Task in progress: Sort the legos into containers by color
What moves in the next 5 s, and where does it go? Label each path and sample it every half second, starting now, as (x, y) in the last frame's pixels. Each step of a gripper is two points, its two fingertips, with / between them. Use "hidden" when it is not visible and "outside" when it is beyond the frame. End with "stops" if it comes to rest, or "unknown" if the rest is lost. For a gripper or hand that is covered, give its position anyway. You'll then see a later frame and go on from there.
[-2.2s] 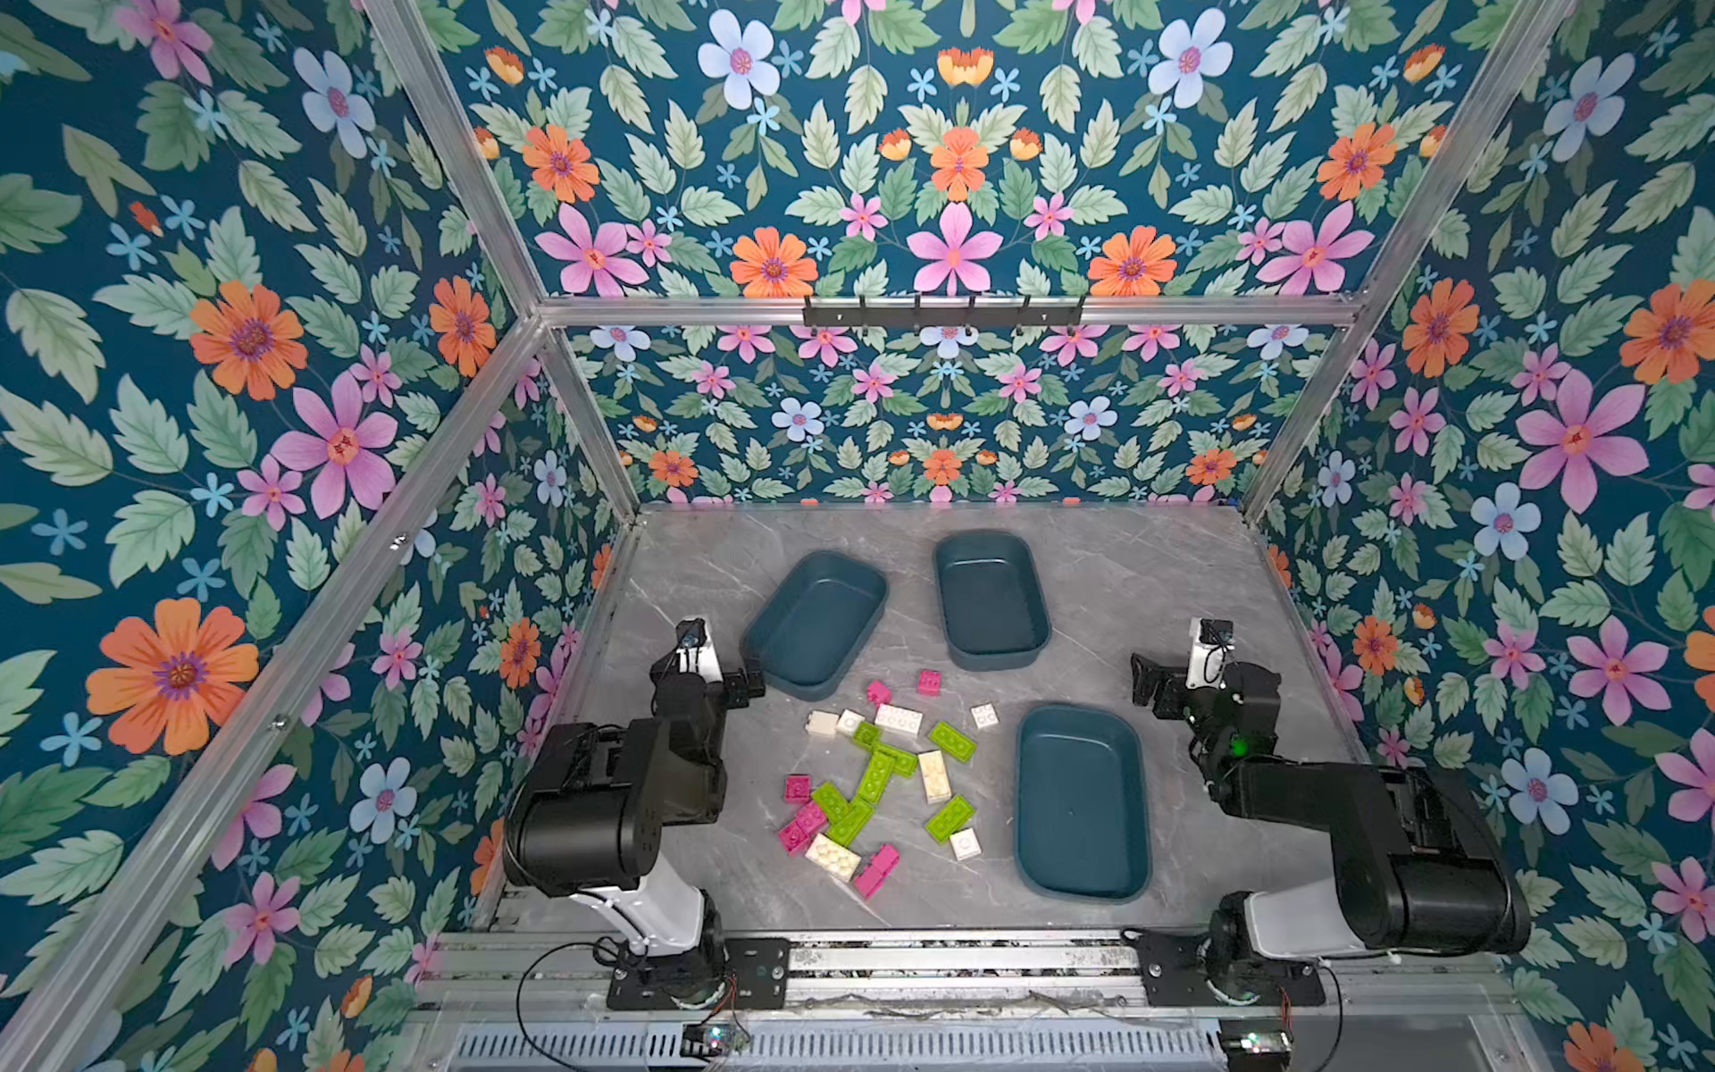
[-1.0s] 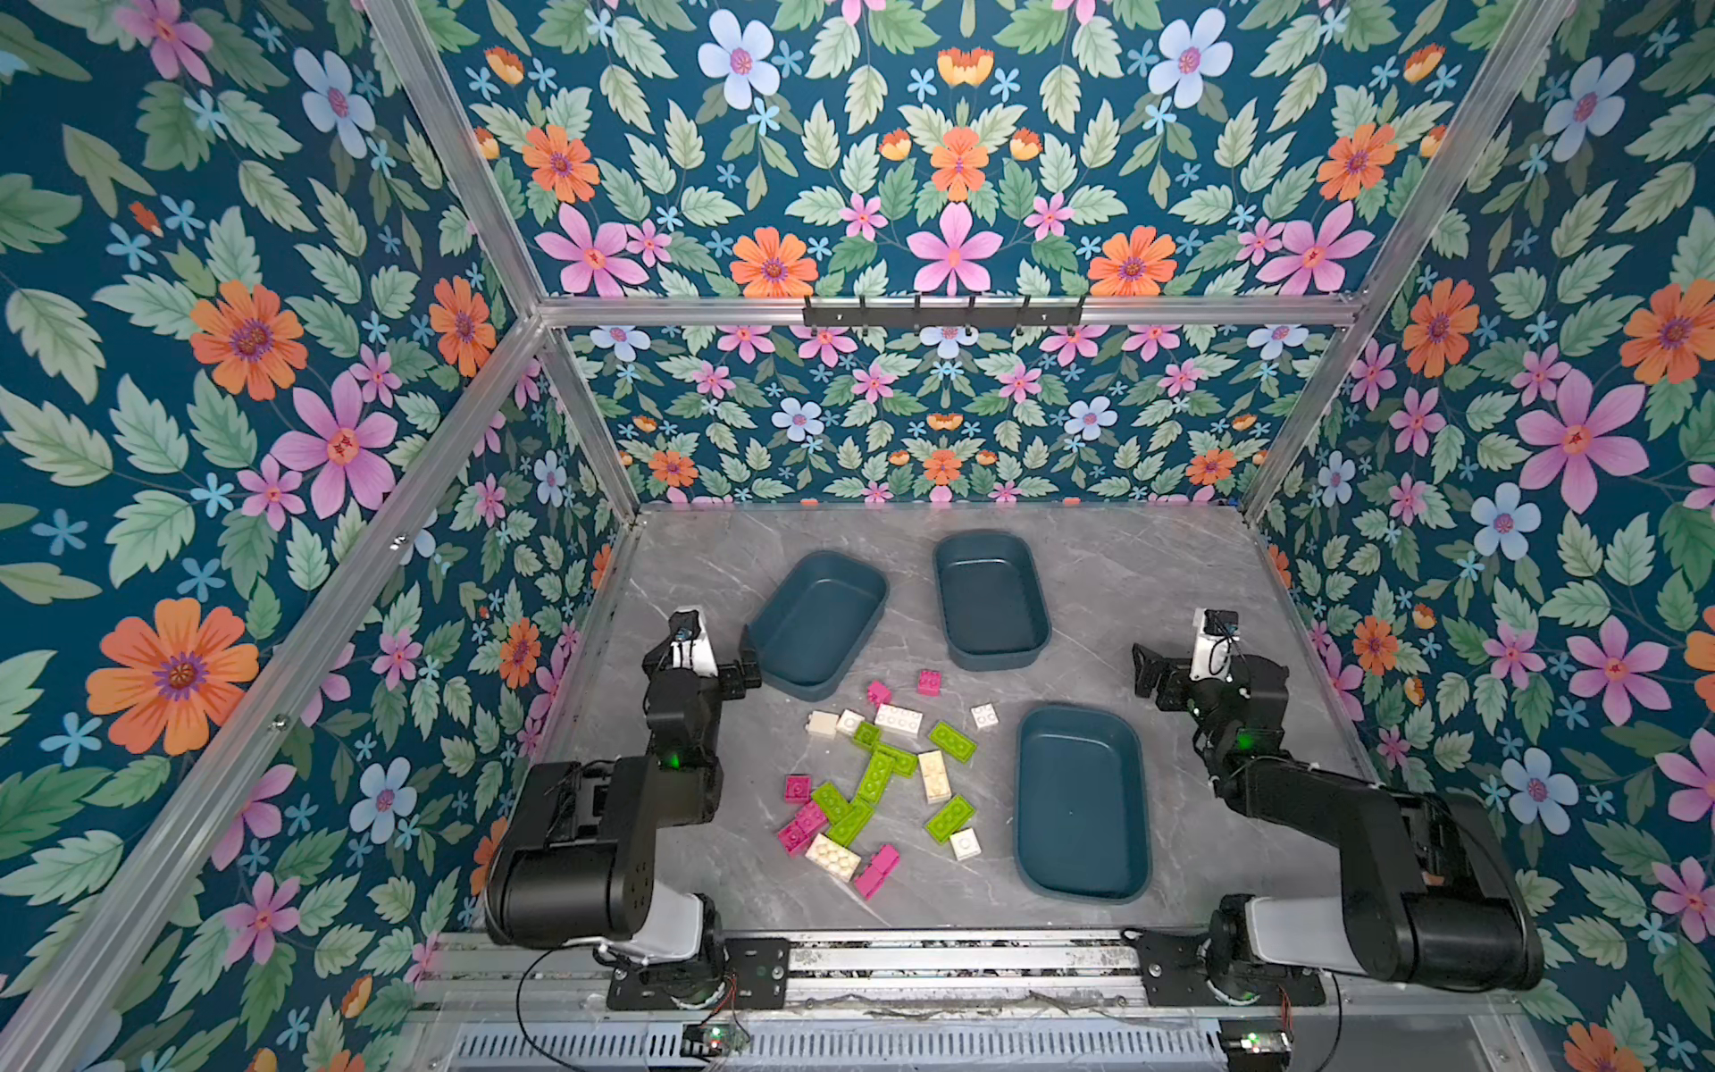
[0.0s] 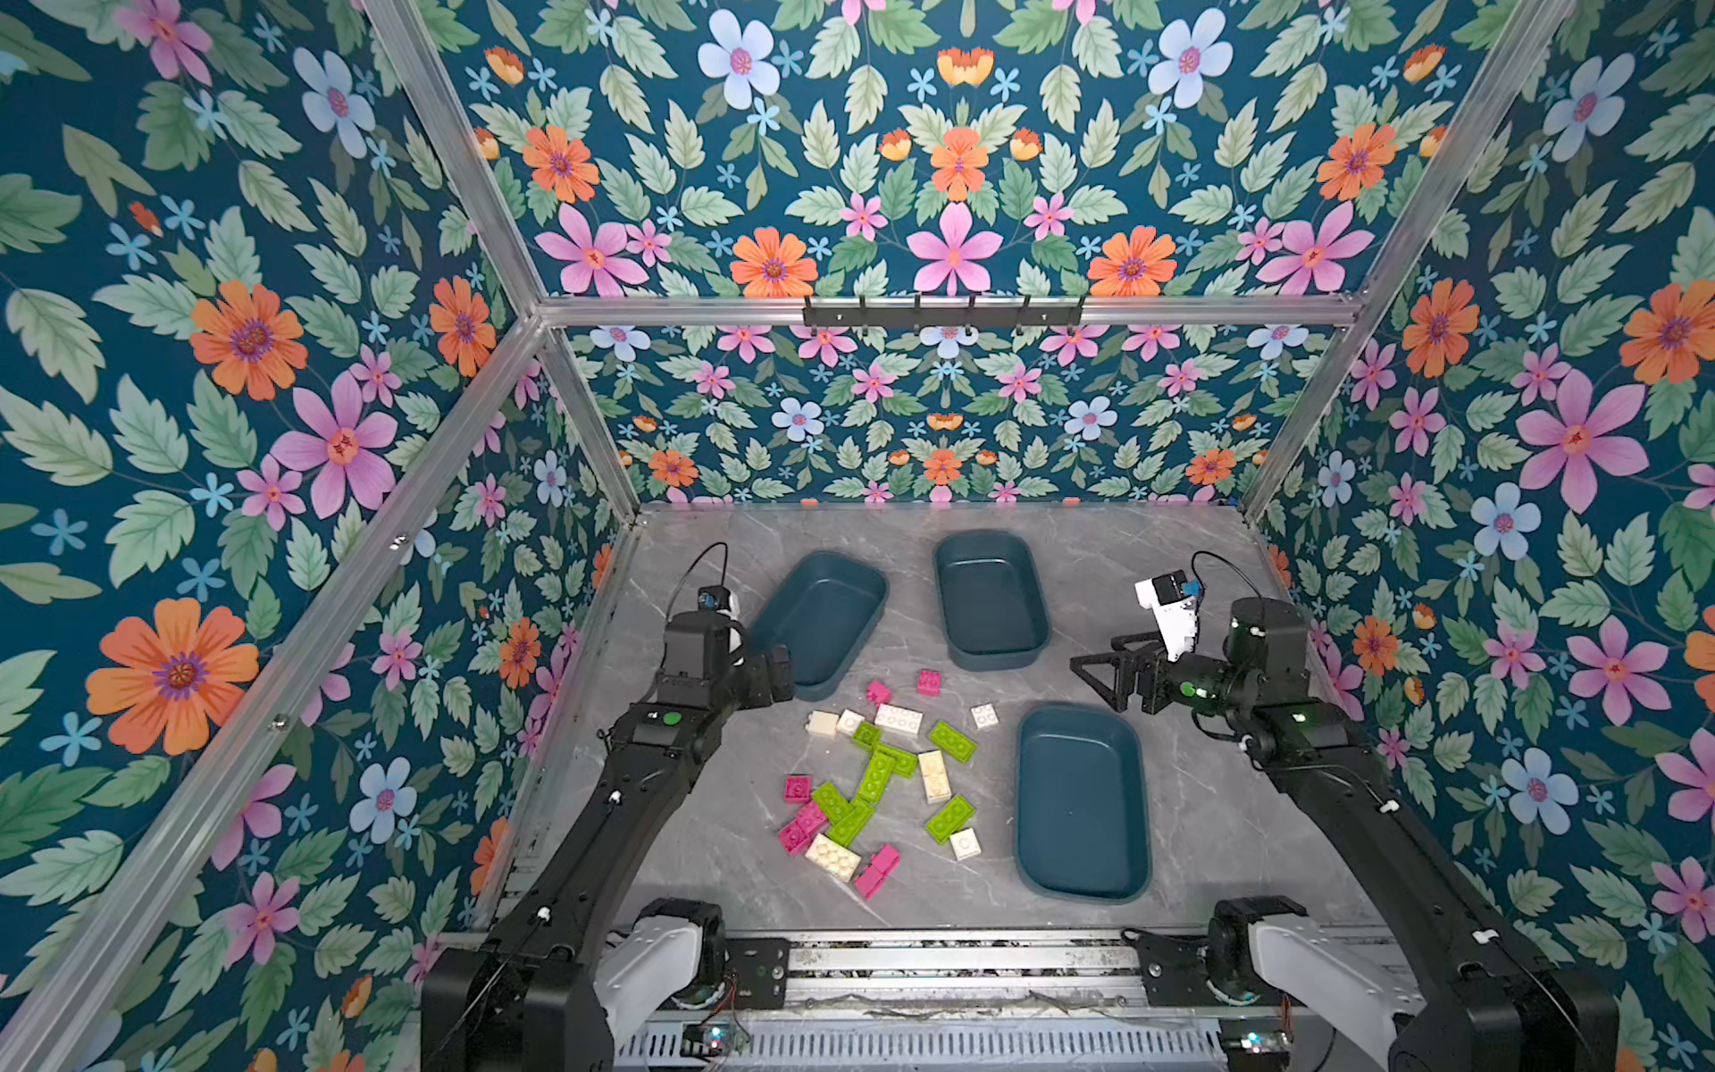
small pink brick: (796, 785) (796, 785) hidden hidden hidden (795, 650) (801, 635) hidden hidden (801, 635) (801, 635)
robot's left gripper: (719, 665)/(785, 656) (767, 732)/(823, 718) (773, 781)/(813, 773) (782, 785)/(800, 782) (787, 692)/(807, 690) (778, 618)/(805, 621) (772, 627)/(819, 629) (785, 735)/(825, 713) (799, 748)/(824, 720) (808, 738)/(830, 711) (789, 762)/(810, 739)
robot's right gripper: (1072, 661)/(1109, 643) (1049, 688)/(1078, 664) (1041, 707)/(1068, 682) (1042, 712)/(1070, 687) (1040, 701)/(1067, 675) (1035, 686)/(1062, 664) (1034, 690)/(1062, 667) (1032, 693)/(1058, 671) (1032, 701)/(1059, 677) stops

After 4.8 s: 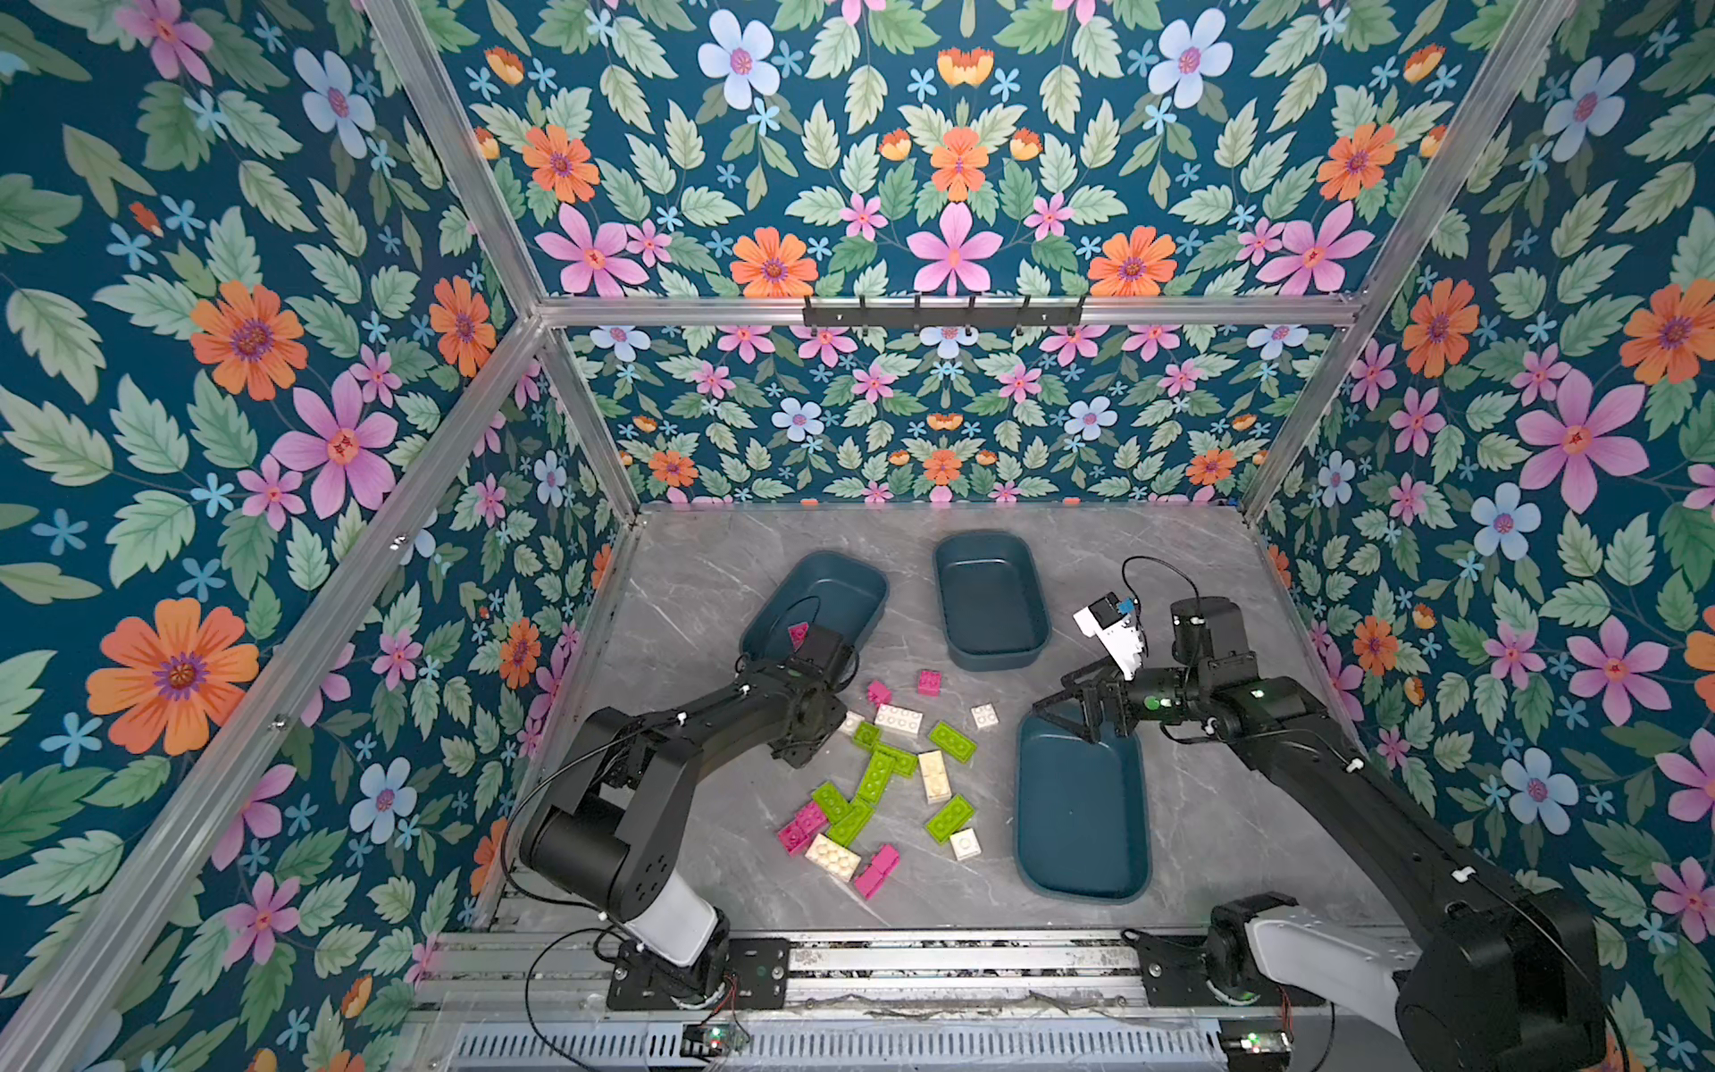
small white brick: hidden hidden hidden hidden (815, 618) (886, 601) (957, 584) stops
robot's left gripper: (800, 747)/(820, 724) (779, 757)/(803, 737) (775, 748)/(791, 737) (774, 656)/(793, 649) (804, 598)/(822, 595) (912, 560)/(928, 558) (940, 562)/(972, 558) (900, 607)/(942, 604) (858, 684)/(891, 675) (869, 693)/(888, 686) (877, 650)/(889, 647)

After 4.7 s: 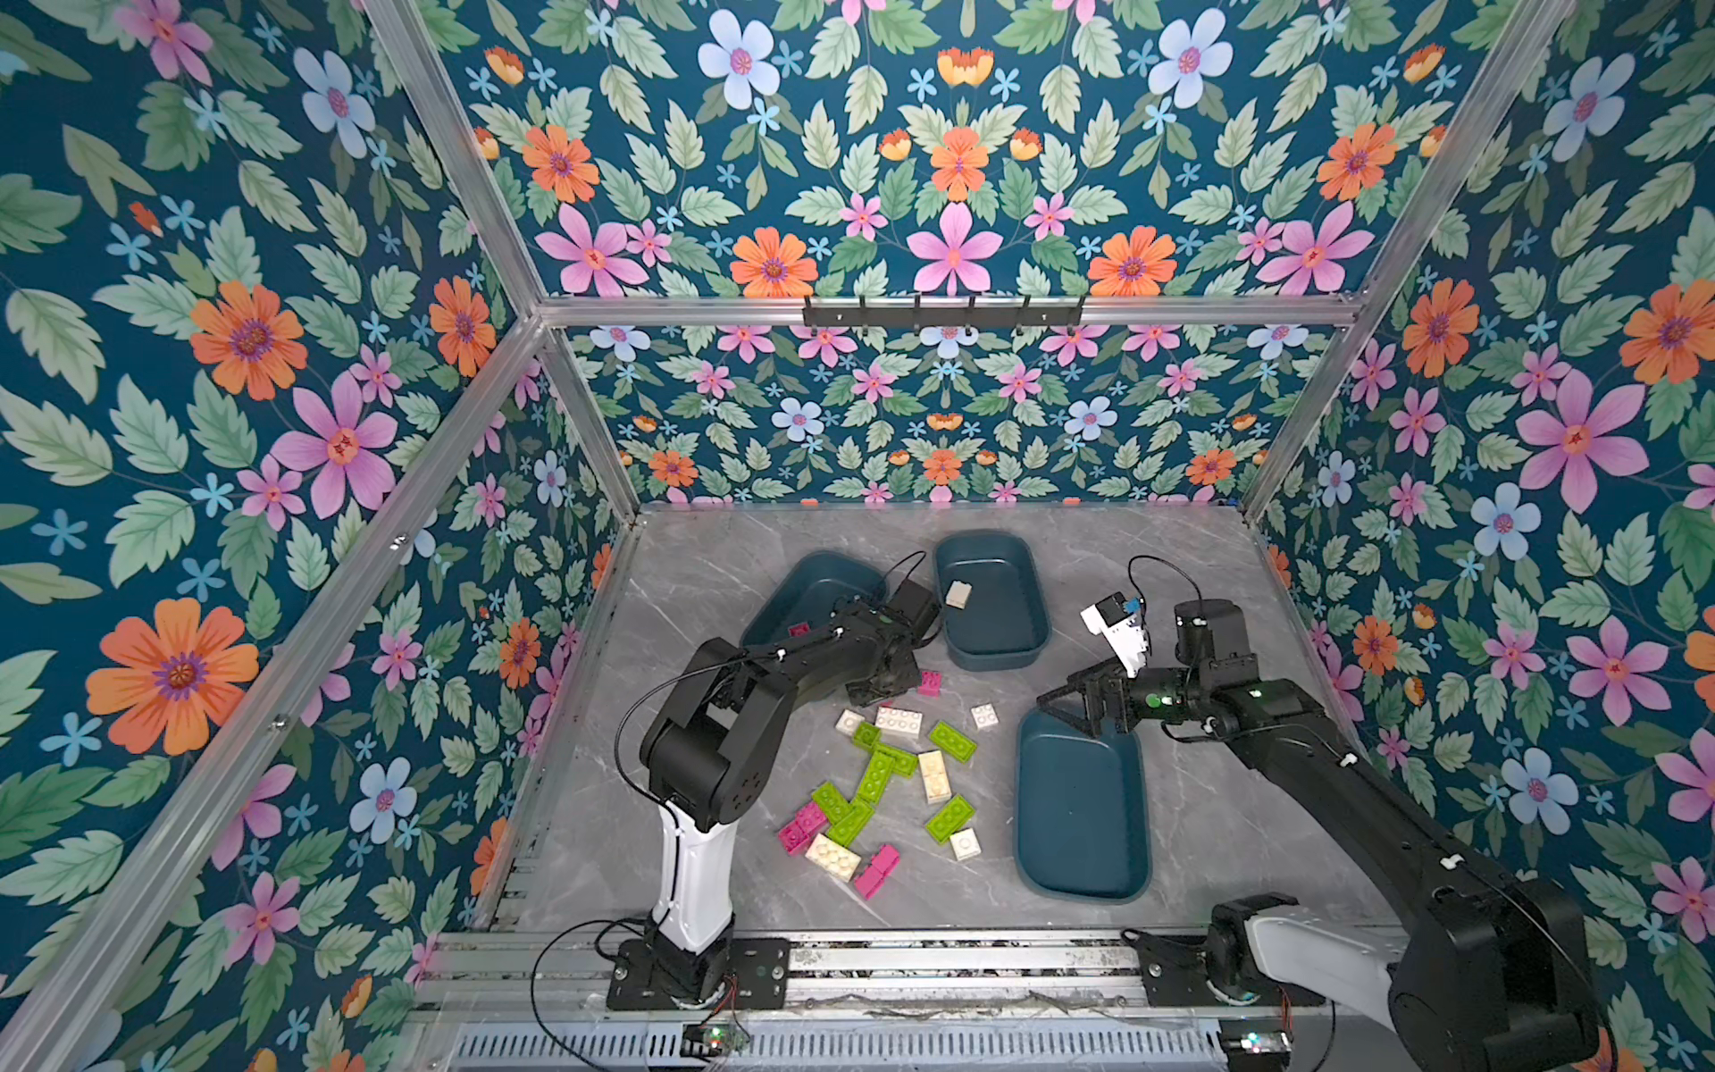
robot's left gripper: (876, 688)/(883, 685) (857, 610)/(870, 609) (804, 590)/(816, 591) (793, 587)/(836, 589) (813, 685)/(858, 672) (818, 744)/(851, 711) (836, 737)/(857, 705) (838, 734)/(850, 717) (839, 720)/(850, 707) (887, 620)/(902, 610) (946, 597)/(962, 593)

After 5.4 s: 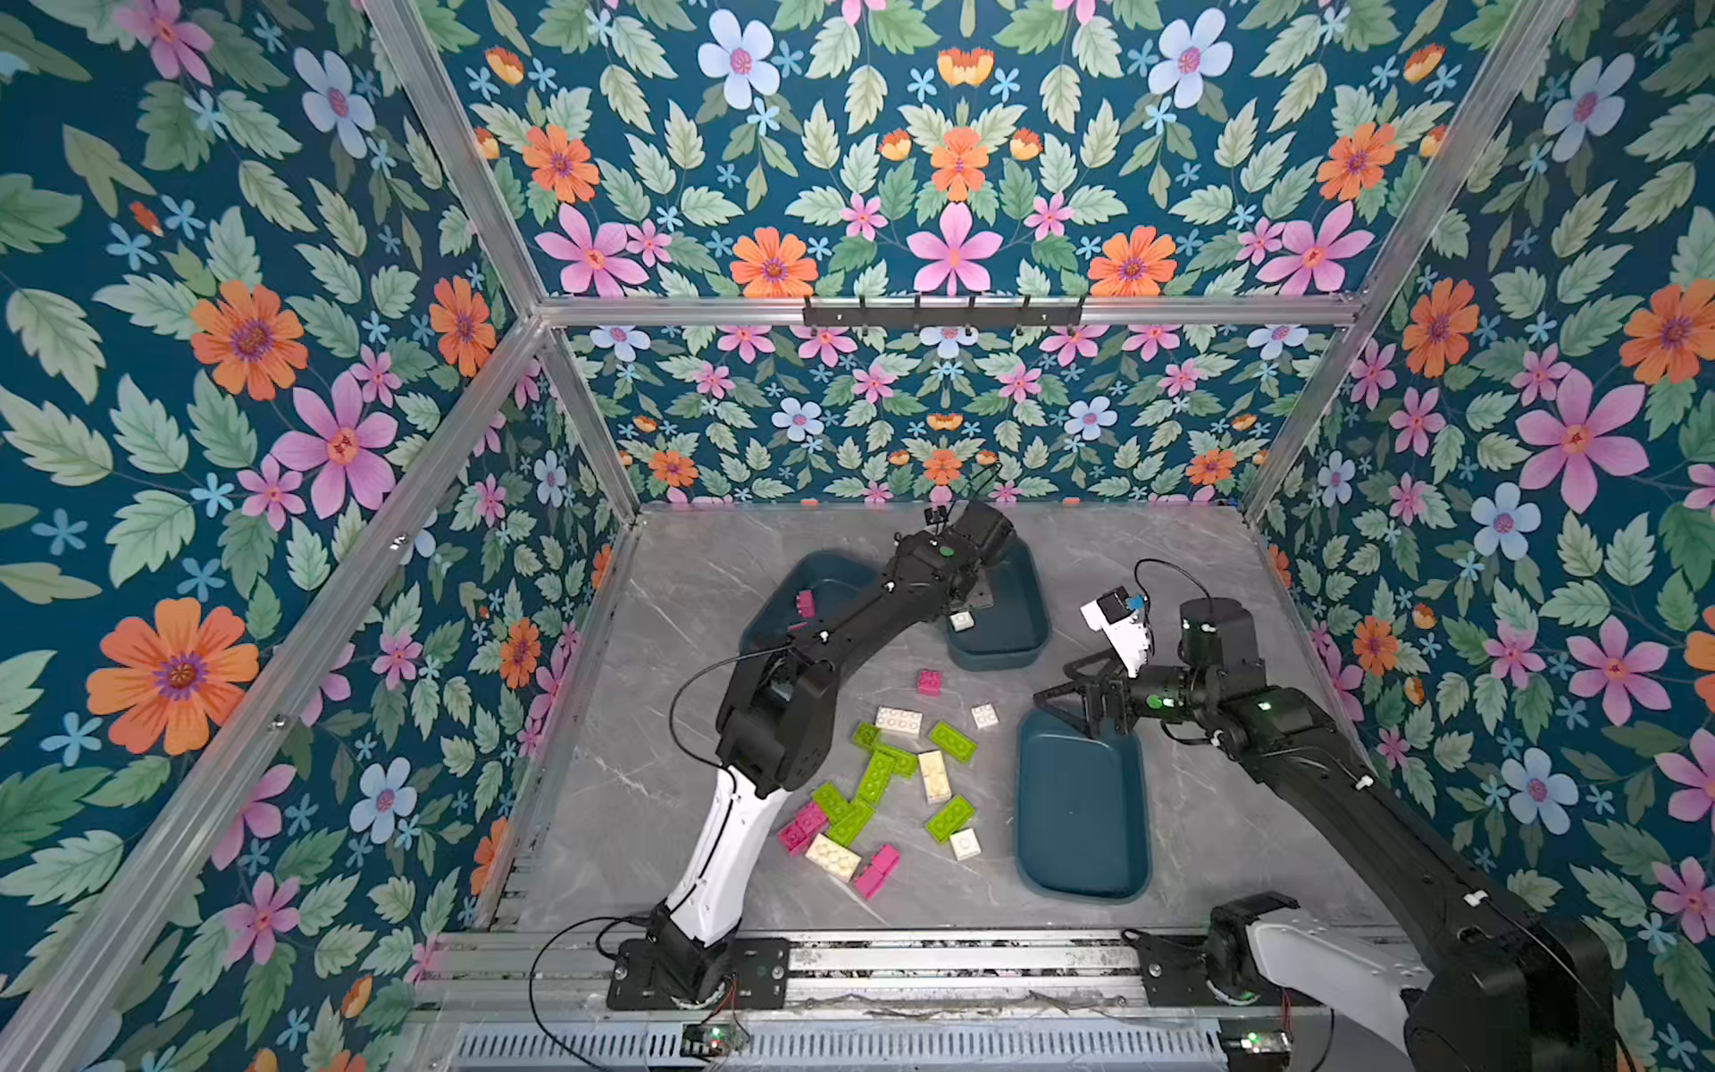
small green brick: (866, 734) (866, 734) (866, 734) (866, 734) hidden hidden hidden (1039, 756) stops
robot's left gripper: (933, 598)/(971, 590) (878, 661)/(925, 660) (842, 719)/(885, 729) (844, 723)/(876, 732) (845, 733)/(863, 737) (890, 680)/(910, 683) (1013, 712)/(1032, 715) (1014, 716)/(1058, 720) (896, 699)/(944, 702) (830, 762)/(879, 760) (807, 796)/(851, 784)
robot's right gripper: (1035, 698)/(1062, 671) (1031, 700)/(1054, 675) (1031, 706)/(1051, 680) (1040, 724)/(1066, 698) (1043, 726)/(1070, 702) (1064, 698)/(1095, 681) (1069, 706)/(1100, 701) (1071, 712)/(1104, 707) (1067, 712)/(1094, 706) (1054, 722)/(1078, 716) (1046, 722)/(1071, 714)

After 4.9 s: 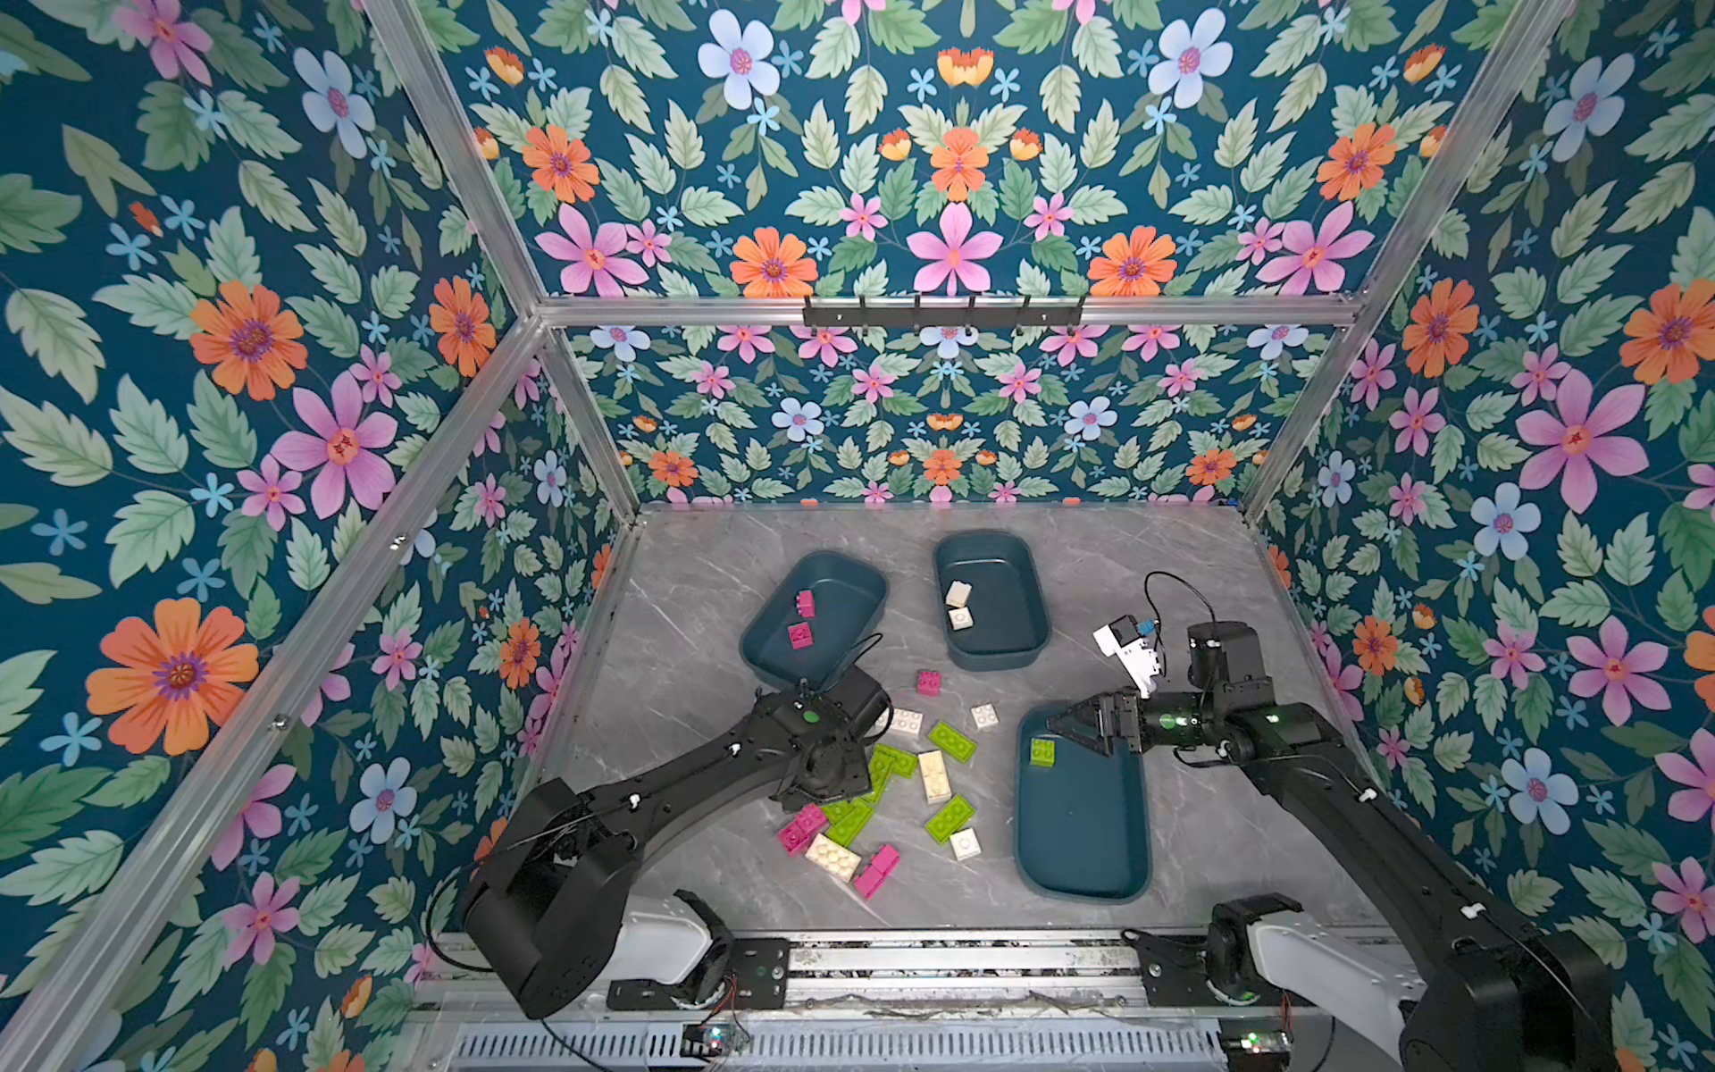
long green brick: (833, 804) (834, 803) (836, 799) (836, 801) hidden hidden hidden (1058, 780) (1098, 812) (1109, 820) (1109, 820)
robot's left gripper: (807, 793)/(852, 782) (814, 796)/(856, 782) (829, 783)/(865, 770) (828, 798)/(857, 791) (835, 798)/(858, 792) (841, 760)/(861, 756) (951, 705)/(972, 703) (1028, 739)/(1053, 739) (999, 725)/(1044, 725) (842, 763)/(894, 769) (787, 792)/(837, 804)

